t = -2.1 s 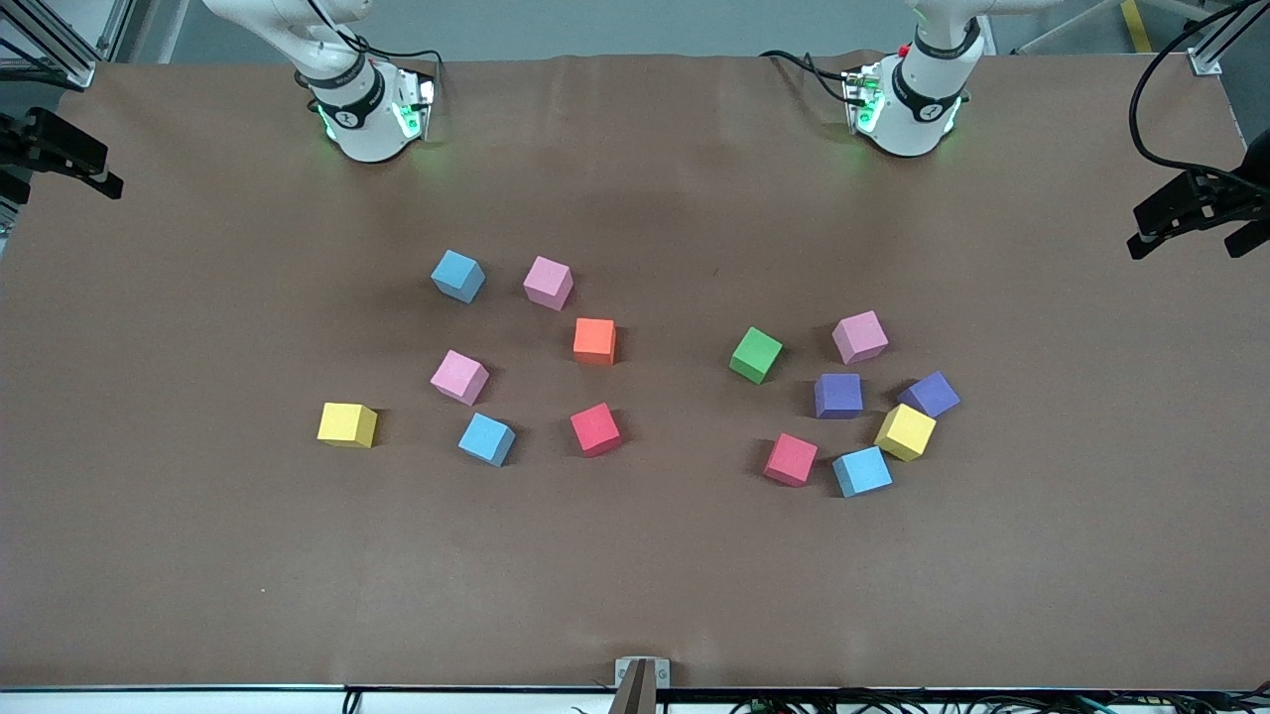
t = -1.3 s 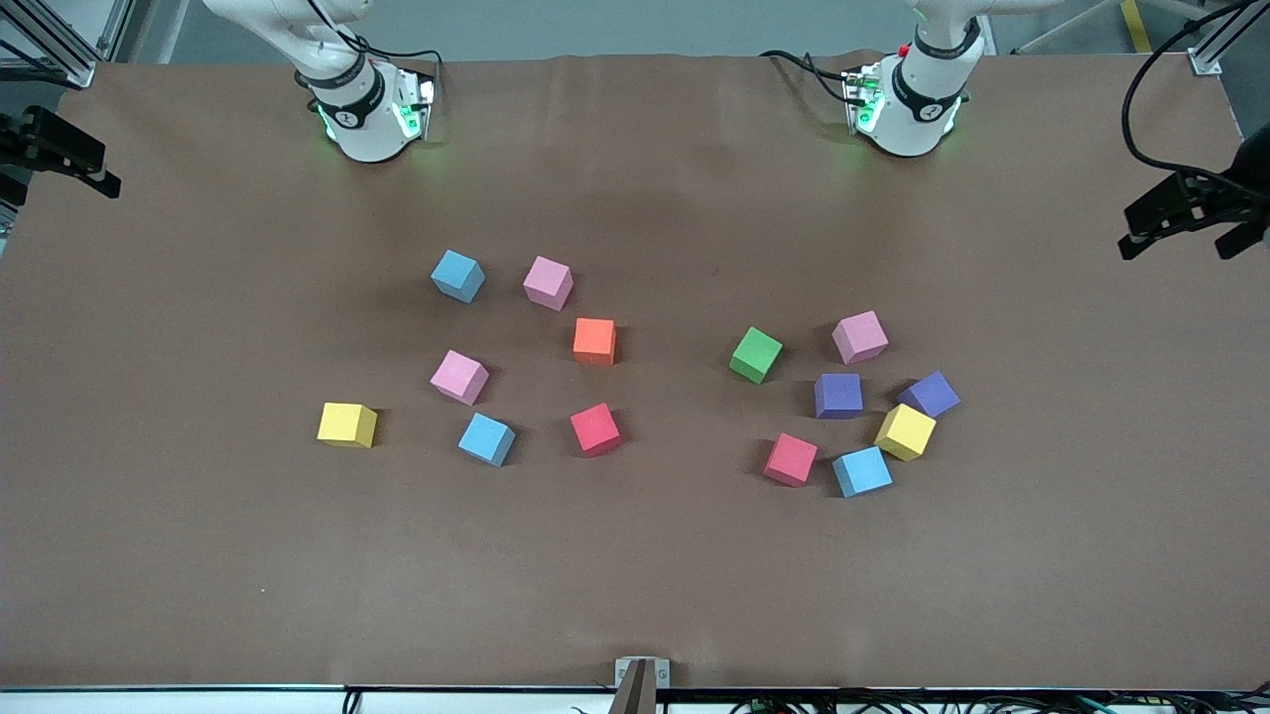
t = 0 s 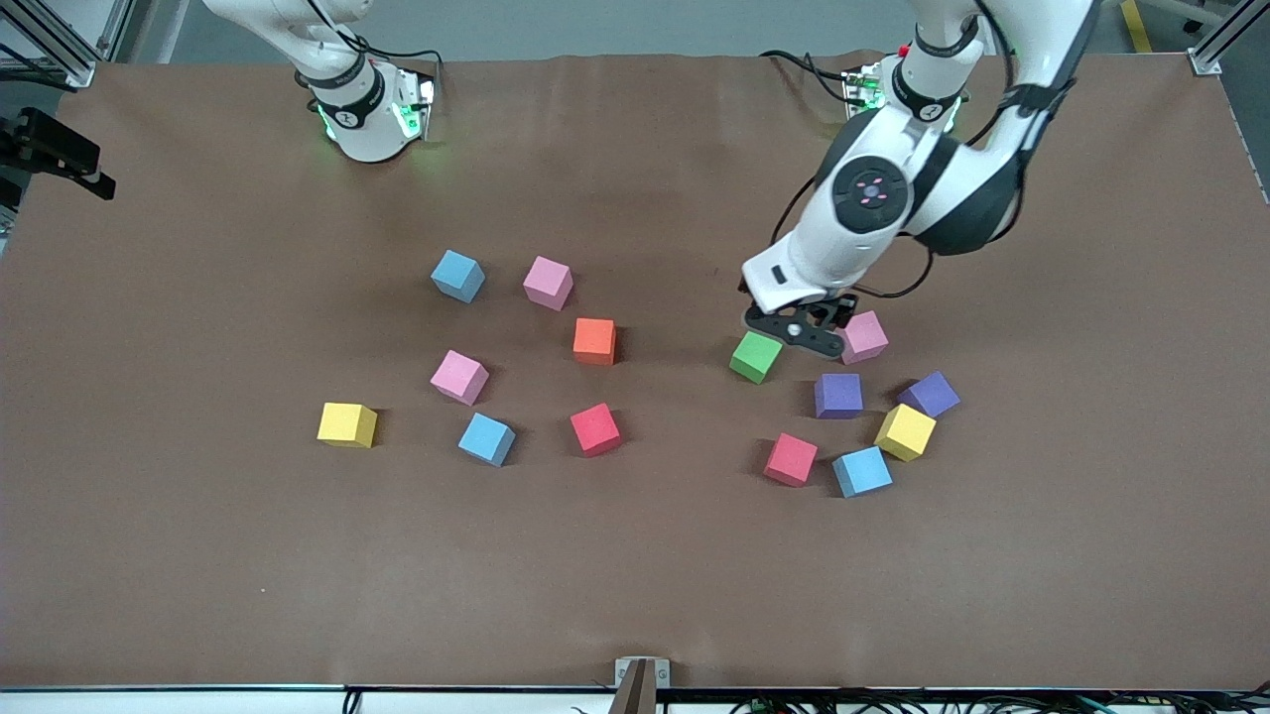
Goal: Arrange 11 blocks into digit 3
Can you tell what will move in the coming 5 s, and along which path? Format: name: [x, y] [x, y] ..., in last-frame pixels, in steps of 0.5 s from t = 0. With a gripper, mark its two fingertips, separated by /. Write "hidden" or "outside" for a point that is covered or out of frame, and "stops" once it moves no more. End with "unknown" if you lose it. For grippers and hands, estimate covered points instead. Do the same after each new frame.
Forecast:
green cube: [756, 355] [756, 355] hidden hidden hidden hidden hidden [633, 262] [627, 262] [623, 262] hidden
robot's left gripper: [757, 302]/[815, 323] [734, 314]/[785, 336] [737, 329]/[784, 352] [733, 344]/[780, 367] [735, 358]/[765, 369] [729, 343]/[759, 345] [662, 289]/[691, 285] [627, 263]/[656, 259] [608, 265]/[636, 262] stops
robot's right gripper: [23, 198]/[110, 192] [24, 215]/[112, 209] [8, 246]/[94, 244] [86, 332]/[157, 331] [175, 324]/[243, 341] [321, 321]/[381, 341] [402, 283]/[457, 301] [466, 265]/[516, 282] [474, 274]/[521, 294] [477, 279]/[514, 311] [484, 268]/[505, 311]

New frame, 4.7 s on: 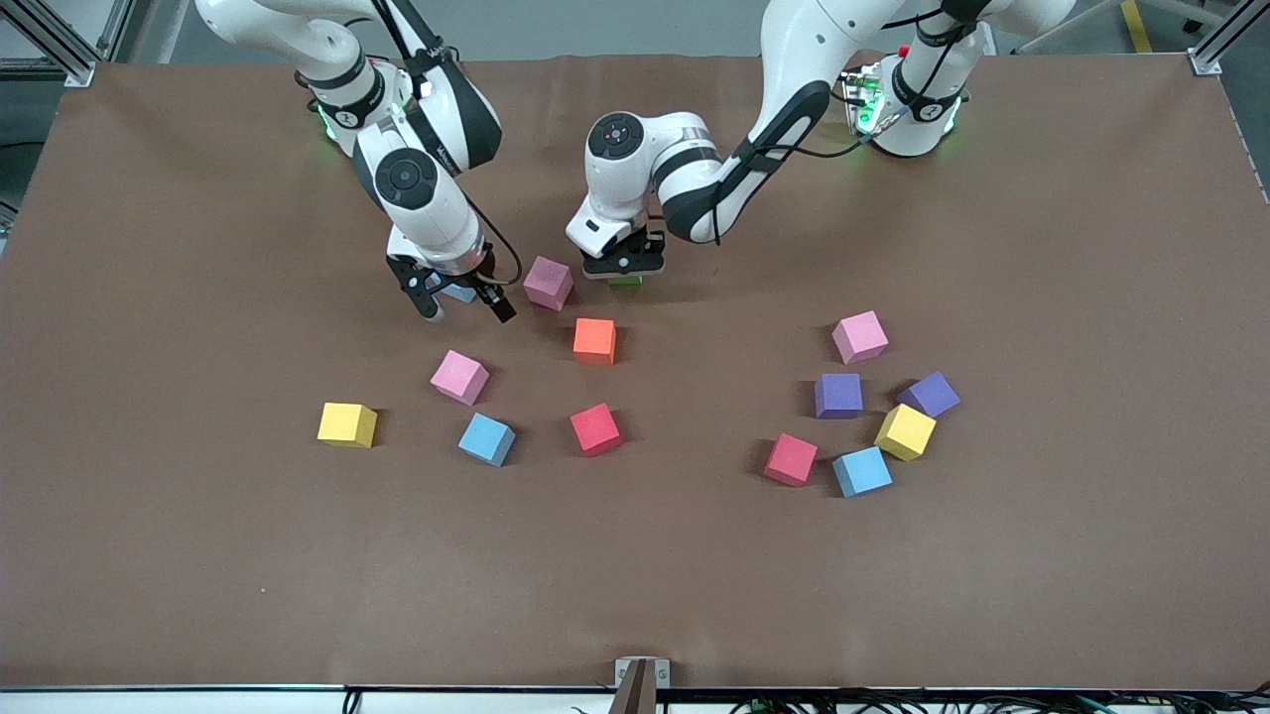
pink cube: [548, 284] [548, 284] [548, 284] [548, 284] [549, 285] [549, 285] [550, 286] [552, 284] [554, 282] [571, 267] [581, 262]
robot's left gripper: [608, 269]/[636, 268] [603, 269]/[637, 268] [592, 276]/[642, 275] [631, 309]/[685, 308] [725, 350]/[782, 337] [811, 359]/[865, 341] [842, 353]/[892, 339] [839, 346]/[889, 333] [848, 347]/[896, 336] [840, 348]/[886, 337] [847, 352]/[872, 342]
robot's right gripper: [478, 275]/[505, 314] [488, 265]/[509, 308] [495, 264]/[505, 311] [525, 263]/[520, 311] [548, 257]/[536, 303] [545, 255]/[533, 300] [548, 255]/[536, 301] [560, 250]/[549, 295] [559, 268]/[555, 295] [571, 255]/[570, 283] [589, 245]/[591, 271]

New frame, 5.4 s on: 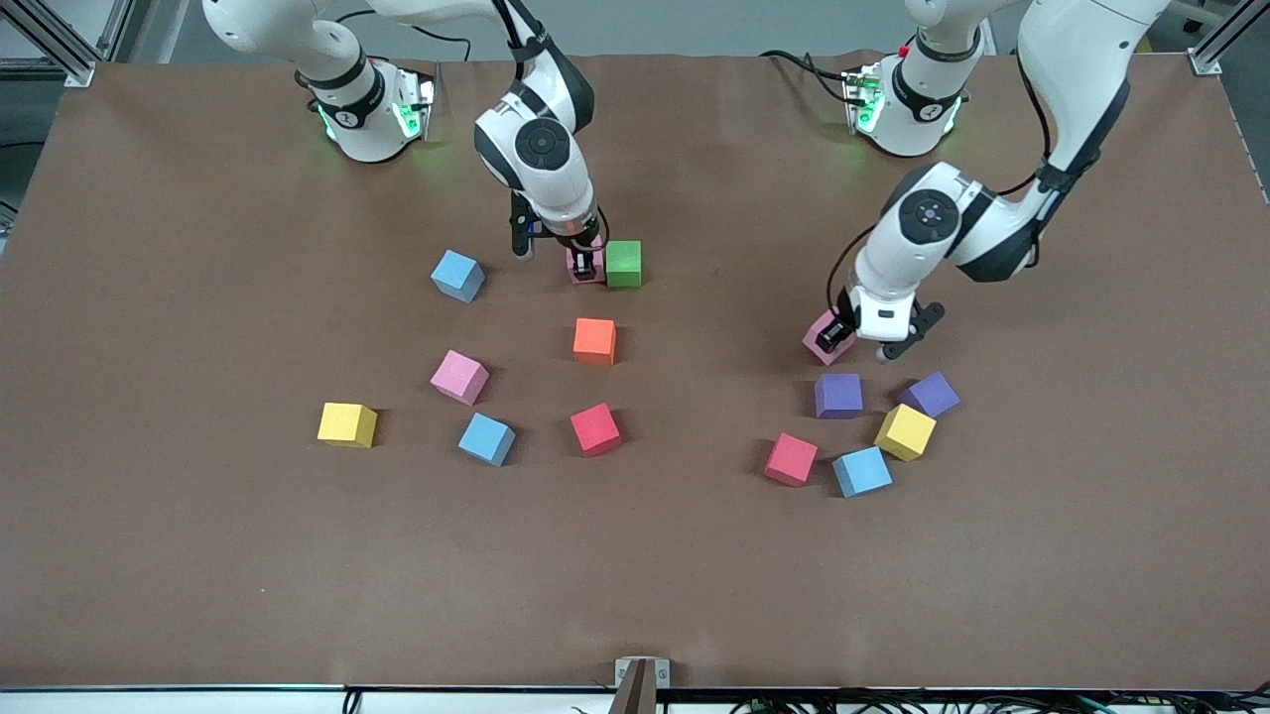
pink cube: [829, 337] [768, 306] [714, 274] [681, 269] [666, 269] stops
robot's left gripper: [826, 349]/[845, 332] [776, 323]/[781, 298] [716, 284]/[715, 258] [688, 284]/[688, 258] [669, 281]/[669, 256] [666, 282]/[667, 257] [662, 282]/[662, 257] [663, 293]/[664, 249] [665, 291]/[664, 246] [690, 318]/[690, 270] [728, 348]/[745, 300]
robot's right gripper: [588, 247]/[590, 273] [590, 253]/[592, 280] [591, 253]/[592, 280] [589, 250]/[591, 287] [587, 242]/[590, 287] [581, 224]/[587, 272] [545, 259]/[571, 302] [549, 314]/[589, 348] [562, 330]/[612, 347] stops

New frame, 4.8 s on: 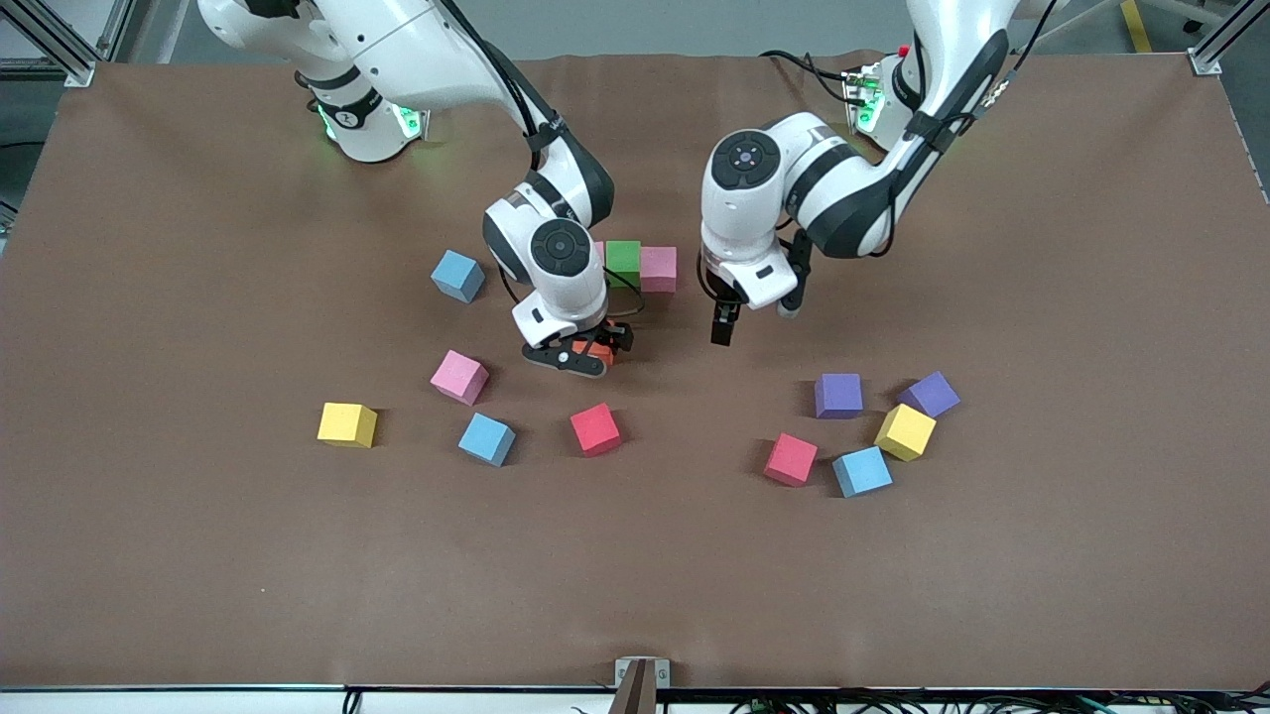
orange cube: [593, 341] [595, 338] [593, 332] [591, 316] [590, 310] [589, 308] [591, 304] [591, 299] stops
robot's left gripper: [722, 338]/[732, 289] [762, 374]/[793, 330] [814, 395]/[862, 366] [828, 399]/[884, 386] [825, 399]/[879, 393] [818, 401]/[872, 400] [816, 400]/[869, 403] [824, 401]/[859, 403] stops
robot's right gripper: [564, 338]/[613, 350] [578, 333]/[617, 342] [579, 332]/[609, 337] [574, 310]/[604, 312] [572, 305]/[601, 305] [571, 302]/[601, 301] [575, 298]/[604, 297] [576, 294]/[605, 292] [574, 292]/[604, 290] [565, 293]/[611, 290] [546, 304]/[600, 306]

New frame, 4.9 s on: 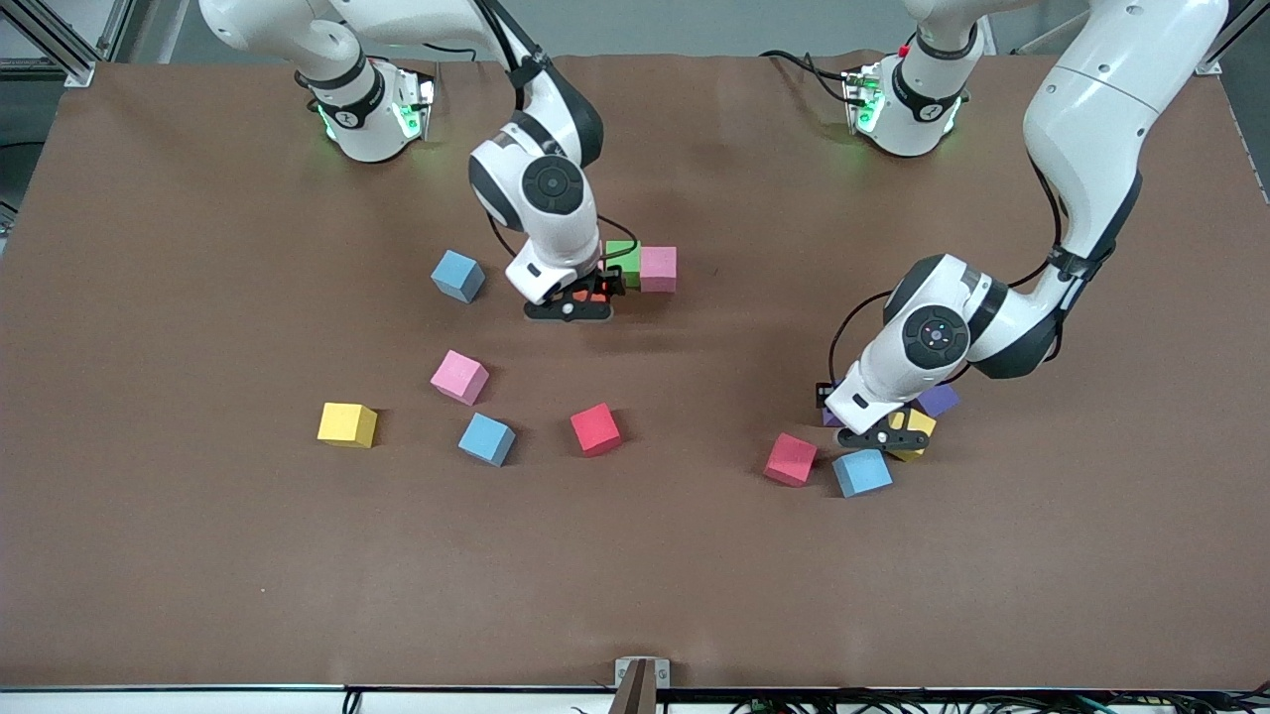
red cube: [595, 428] [595, 428] [595, 428] [595, 428] [595, 428] [595, 428] [595, 428] [594, 420] [593, 396] [592, 344] [595, 329]
robot's right gripper: [554, 298]/[606, 299] [486, 343]/[539, 354] [507, 367]/[552, 399] [556, 396]/[581, 444] [584, 405]/[602, 454] [592, 407]/[607, 448] [587, 409]/[605, 448] [585, 417]/[601, 444] [585, 390]/[614, 401] [580, 334]/[611, 334] [579, 329]/[610, 326]

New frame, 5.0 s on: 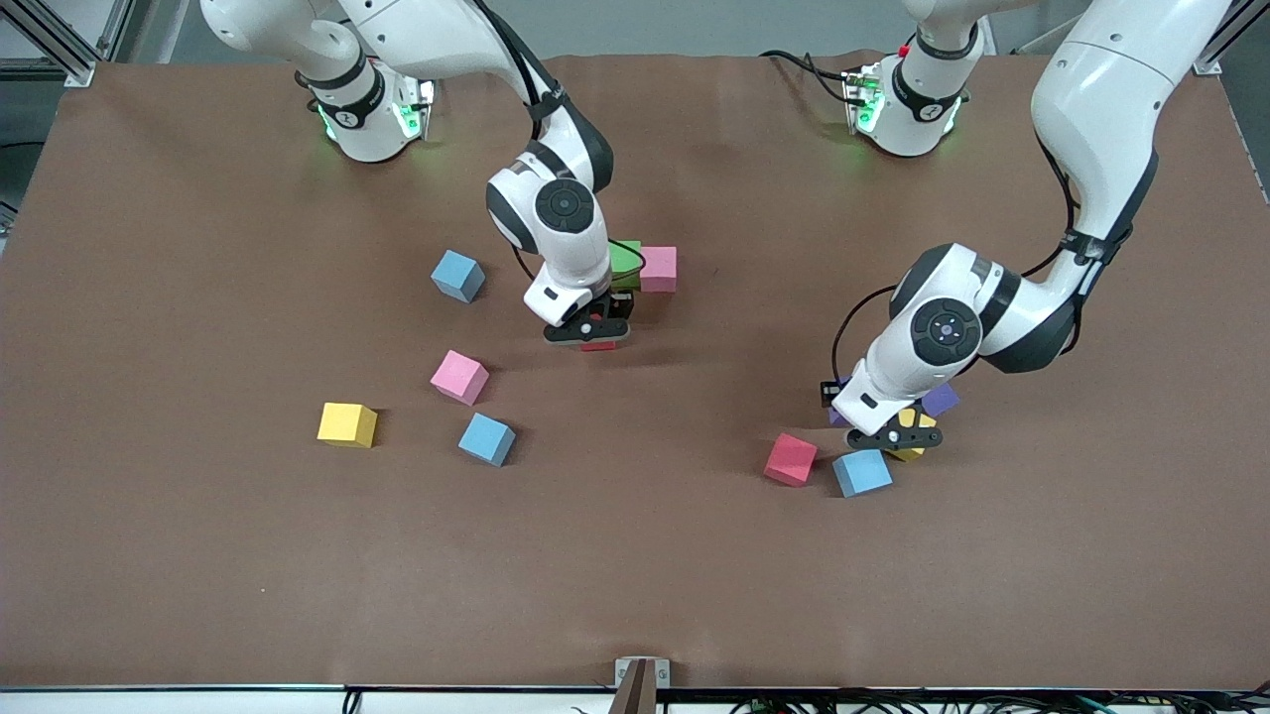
purple cube: [851, 403] [851, 403] [851, 403] [851, 403] [851, 403] [851, 403] [850, 403] [829, 396] [798, 385] [731, 363] [675, 343]
robot's left gripper: [836, 406]/[869, 405] [836, 407]/[868, 405] [836, 407]/[868, 405] [836, 408]/[868, 405] [836, 407]/[868, 405] [836, 407]/[868, 405] [835, 408]/[866, 404] [819, 404]/[850, 398] [783, 390]/[812, 378] [719, 372]/[737, 347] [675, 362]/[676, 333]
robot's right gripper: [580, 329]/[610, 326] [577, 330]/[608, 326] [576, 330]/[607, 326] [575, 329]/[605, 325] [576, 329]/[604, 326] [560, 329]/[610, 324] [524, 337]/[579, 341] [419, 362]/[472, 379] [401, 368]/[451, 386] [425, 375]/[472, 392] [436, 372]/[473, 386]

